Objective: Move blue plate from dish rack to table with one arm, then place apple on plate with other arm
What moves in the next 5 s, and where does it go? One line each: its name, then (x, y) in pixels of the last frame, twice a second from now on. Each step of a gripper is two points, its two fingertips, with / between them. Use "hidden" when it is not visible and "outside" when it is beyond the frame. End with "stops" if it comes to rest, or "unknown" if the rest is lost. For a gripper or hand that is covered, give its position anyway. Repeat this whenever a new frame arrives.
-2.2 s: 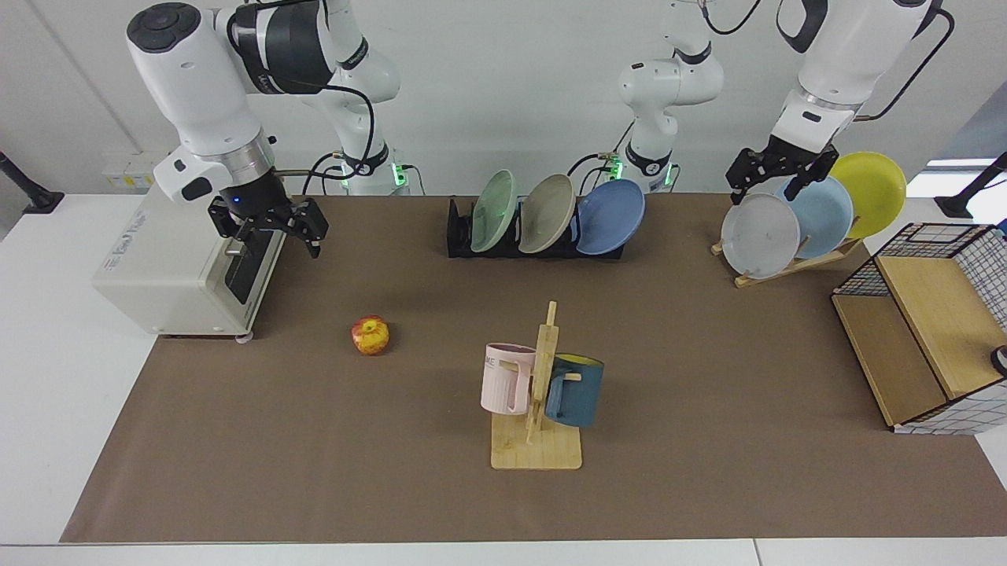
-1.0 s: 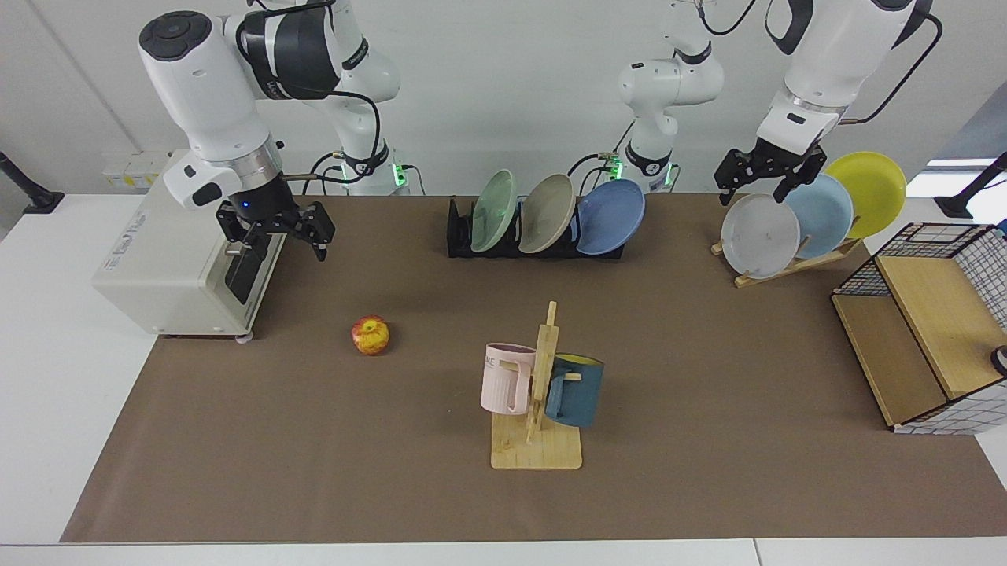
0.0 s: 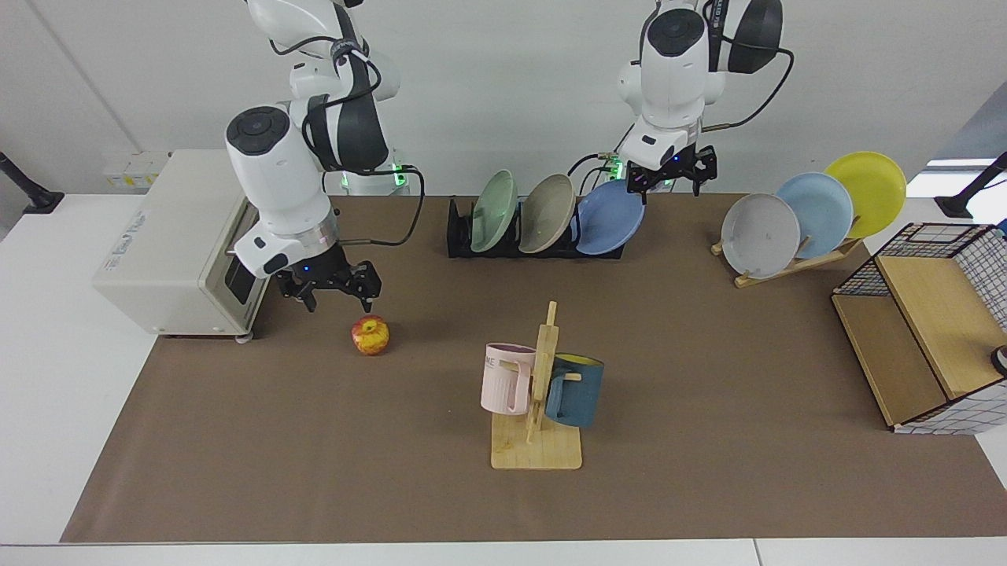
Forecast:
red-yellow apple: (370, 335) (370, 335) (370, 335) (370, 336) (372, 336) (373, 333) (361, 311) (337, 266) (325, 237) (321, 224) (321, 222)
blue plate: (607, 217) (607, 217) (607, 217) (608, 218) (608, 218) (609, 215) (624, 221) (638, 265) (577, 304) (532, 312) (525, 309)
robot's left gripper: (644, 202)/(692, 194) (632, 214)/(675, 203) (628, 220)/(669, 211) (640, 220)/(653, 217) (642, 219)/(647, 218) (638, 203)/(641, 202) (661, 194)/(663, 193) (687, 248)/(690, 247) (615, 301)/(618, 301) (565, 295)/(567, 294) (564, 298)/(570, 296)
robot's right gripper: (318, 311)/(369, 311) (339, 339)/(384, 339) (345, 344)/(389, 344) (353, 343)/(395, 343) (358, 344)/(392, 344) (362, 343)/(395, 343) (350, 321)/(385, 320) (324, 275)/(363, 274) (312, 244)/(353, 241) (309, 236)/(349, 233) (308, 233)/(349, 230)

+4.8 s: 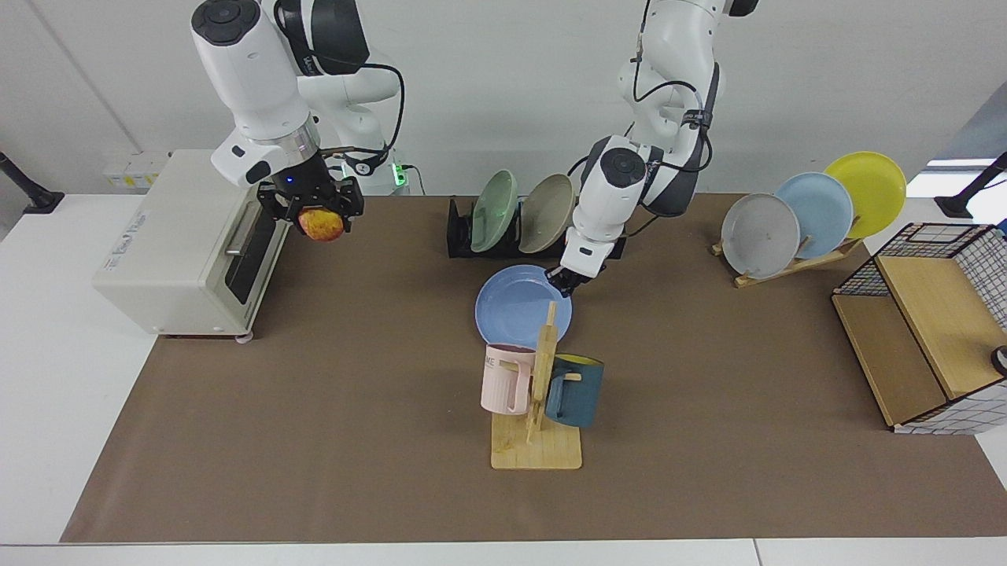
red-yellow apple: (321, 222) (321, 222) (334, 218) (397, 230) (487, 264) (528, 294) (524, 305) stops
robot's left gripper: (563, 295)/(565, 295) (556, 299)/(579, 293) (585, 295)/(623, 282) (675, 243)/(720, 233) (735, 222)/(784, 219) (737, 213)/(788, 211) (737, 207)/(788, 204) (734, 208)/(785, 205) (730, 209)/(781, 206) stops
robot's right gripper: (308, 233)/(349, 231) (308, 232)/(349, 230) (314, 229)/(355, 226) (386, 243)/(425, 240) (476, 275)/(512, 275) (511, 304)/(543, 304) (507, 313)/(538, 315) (509, 309)/(549, 311) (468, 314)/(514, 313) (338, 318)/(392, 313) (249, 260)/(306, 256)

